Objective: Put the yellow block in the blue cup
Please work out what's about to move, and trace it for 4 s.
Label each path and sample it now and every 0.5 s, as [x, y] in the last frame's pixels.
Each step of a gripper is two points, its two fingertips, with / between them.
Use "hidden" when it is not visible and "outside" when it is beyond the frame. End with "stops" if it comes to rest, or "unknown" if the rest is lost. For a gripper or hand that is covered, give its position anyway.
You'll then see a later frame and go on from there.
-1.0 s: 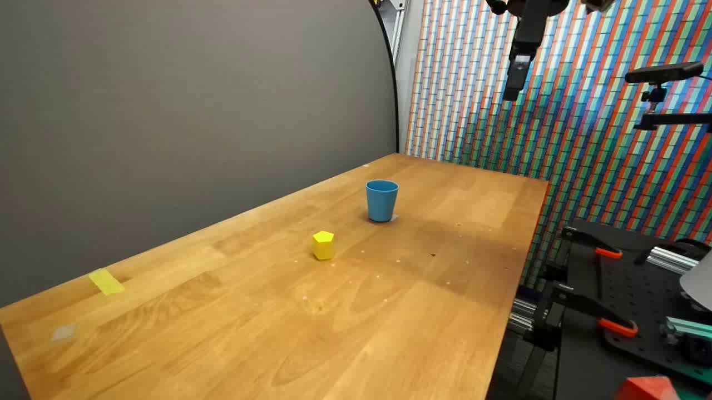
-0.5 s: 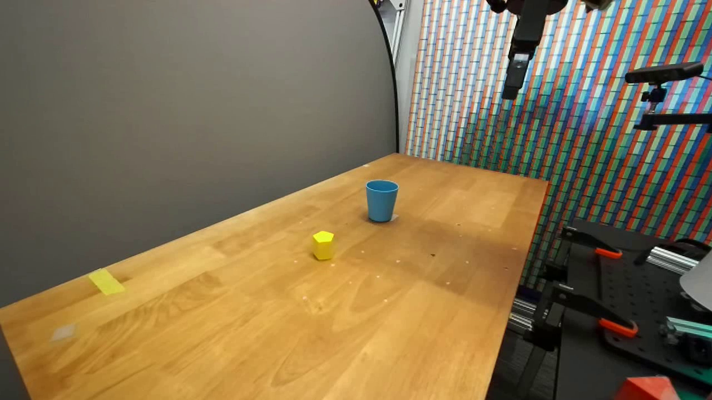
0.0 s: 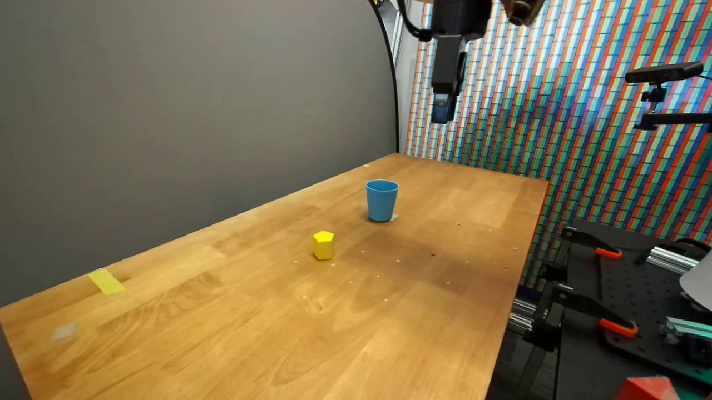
yellow block: [323, 246] [323, 246] [323, 246] [323, 246] [324, 244] [326, 198] [361, 150] [388, 165] [384, 172]
gripper: [447, 120]/[441, 123] [383, 163]/[370, 180] [347, 200]/[331, 218] [337, 223]/[320, 243] [333, 240]/[322, 255] [324, 211]/[315, 220] [368, 146]/[357, 153] [395, 167]/[385, 174] [390, 174]/[380, 182]

